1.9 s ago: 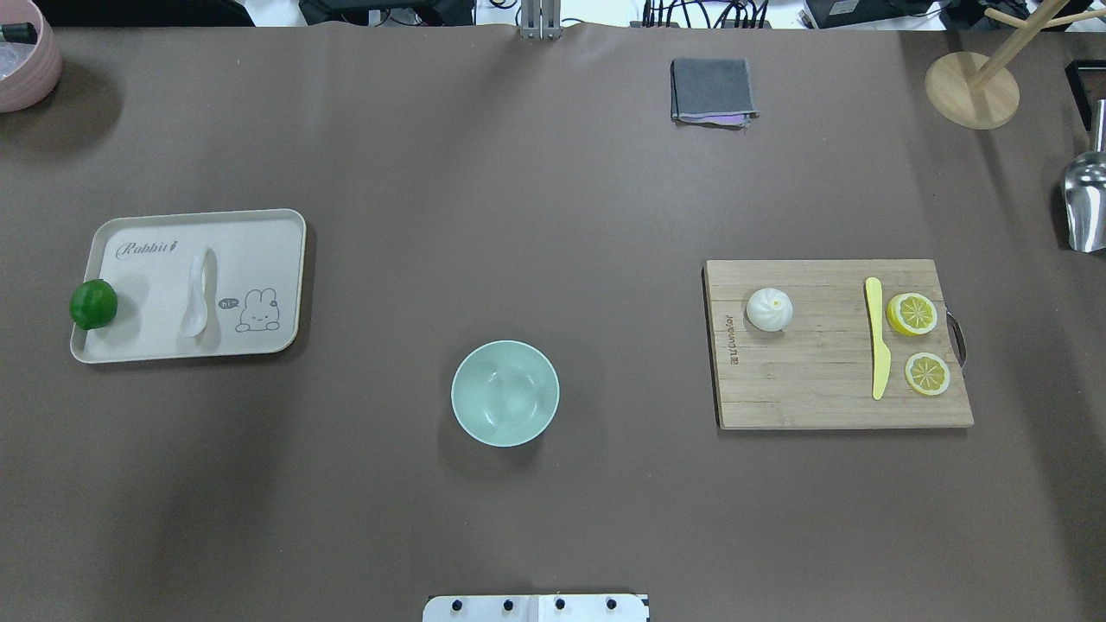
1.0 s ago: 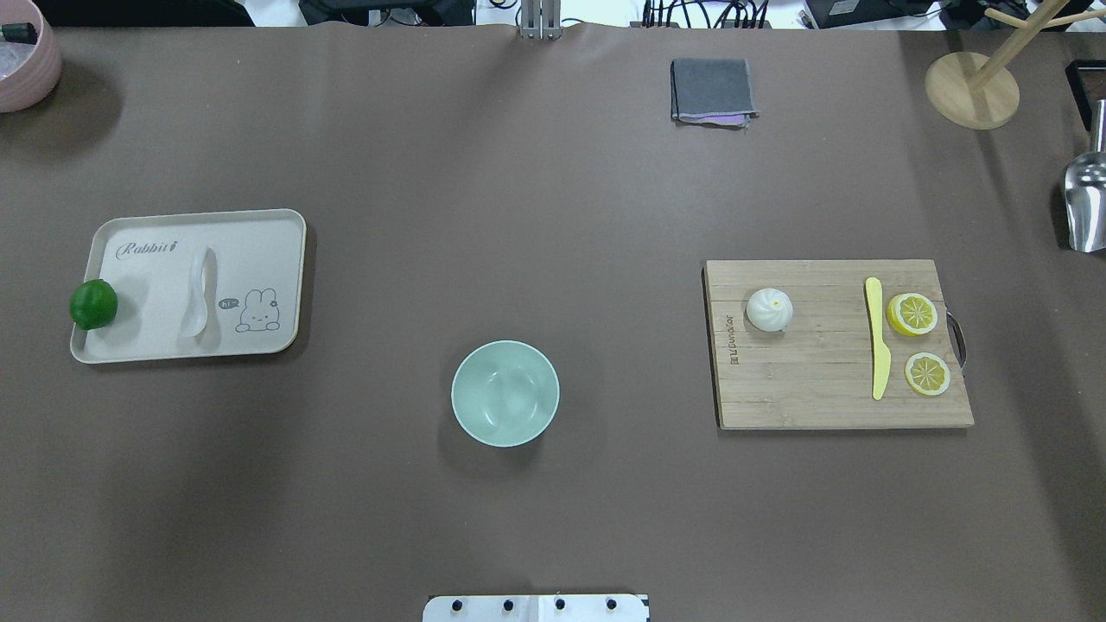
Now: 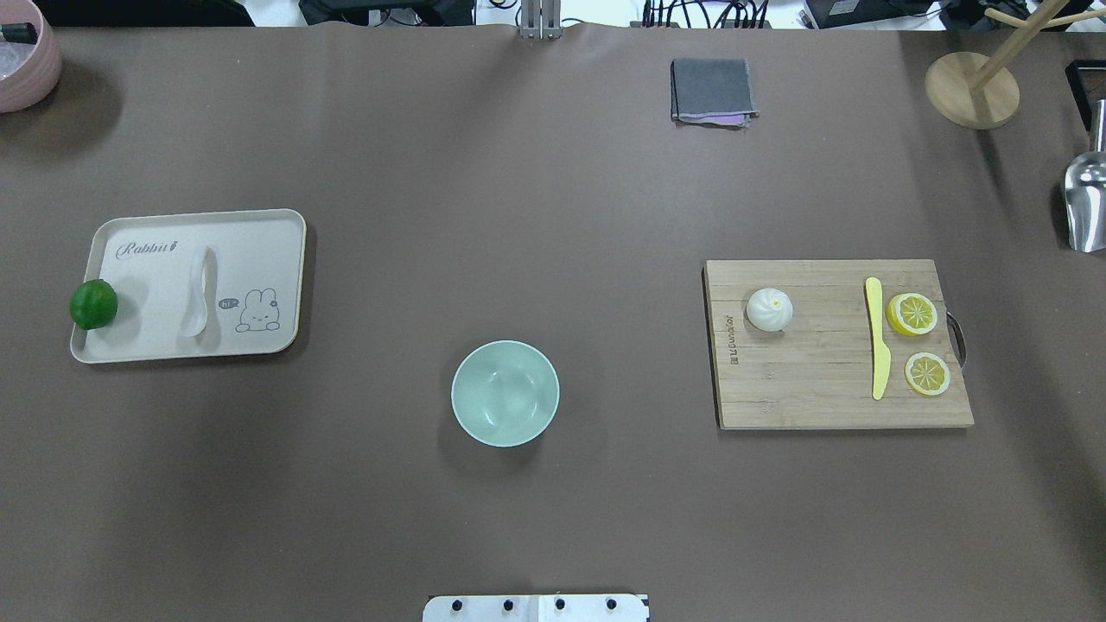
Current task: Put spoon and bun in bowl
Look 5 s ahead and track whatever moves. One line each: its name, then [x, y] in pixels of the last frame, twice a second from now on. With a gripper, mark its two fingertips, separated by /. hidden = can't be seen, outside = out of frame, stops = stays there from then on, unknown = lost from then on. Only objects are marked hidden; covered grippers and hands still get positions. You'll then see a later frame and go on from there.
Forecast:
white ceramic spoon: [195, 295] [195, 295] [195, 295] [195, 295] [195, 295] [195, 295] [195, 295] [192, 294] [230, 281] [350, 295] [461, 345]
robot's left gripper: outside outside [12, 162]/[70, 179] [129, 217]/[187, 219] [170, 253]/[228, 252] [178, 263]/[227, 263] [188, 268]/[218, 268] [203, 266]/[213, 266] [240, 240]/[251, 240] [350, 255]/[361, 253] [461, 310]/[472, 307]
robot's right gripper: outside outside [1090, 230]/outside [945, 238]/[1022, 246] [898, 250]/[972, 261] [894, 252]/[968, 263] [893, 253]/[967, 263] [892, 255]/[966, 265] [888, 258]/[962, 269] [875, 263]/[949, 276] [867, 261]/[940, 274]

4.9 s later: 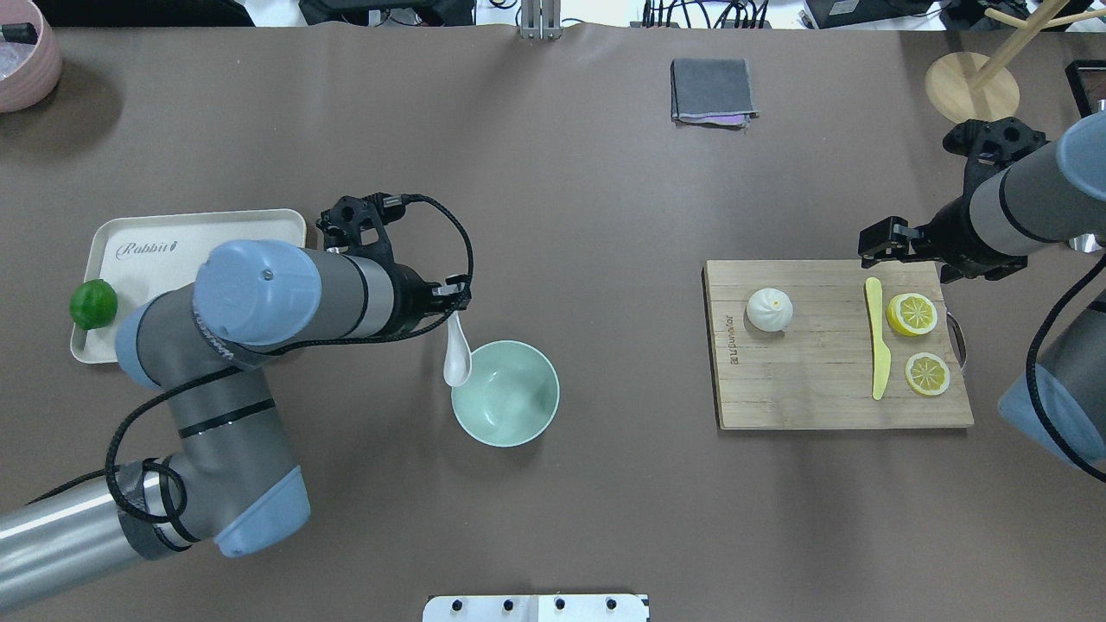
white ceramic spoon: [456, 340] [494, 375] [505, 370] stops
white steamed bun: [769, 309] [769, 309] [769, 309] [769, 309] [769, 309] [769, 309] [769, 309] [692, 335] [613, 361] [543, 384] [507, 396]
robot's left gripper: [450, 303]/[462, 300] [491, 343]/[502, 340] [483, 346]/[517, 338] [388, 299]/[451, 297] [188, 217]/[247, 232] [118, 209]/[176, 229] stops
robot's right gripper: [867, 261]/[940, 274] [866, 261]/[939, 274] [861, 259]/[934, 272] [835, 270]/[907, 283] [779, 295]/[848, 303] [744, 298]/[808, 301] [759, 307]/[783, 307] [723, 303]/[742, 304] [613, 327]/[623, 329] [539, 380]/[550, 383] [483, 380]/[521, 388]

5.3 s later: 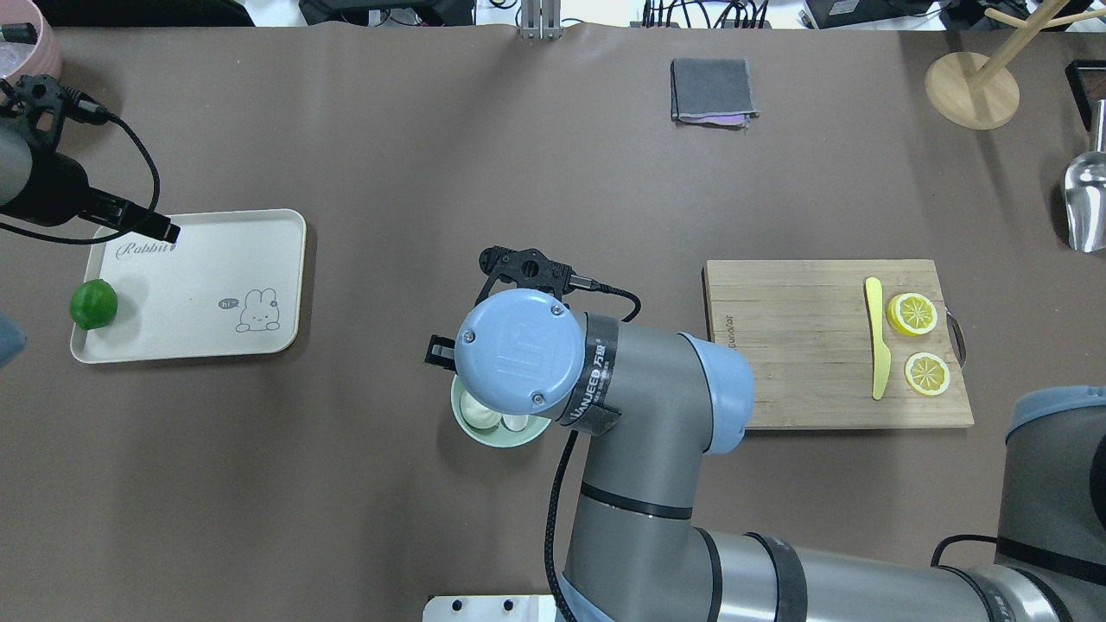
robot's left gripper: [117, 215]/[176, 234] [93, 227]/[153, 246] outside/[52, 246] outside outside outside outside stops
robot's right gripper: [464, 360]/[534, 377] [539, 275]/[611, 292] [698, 205]/[769, 208] [926, 169]/[997, 154] outside outside outside outside outside outside outside

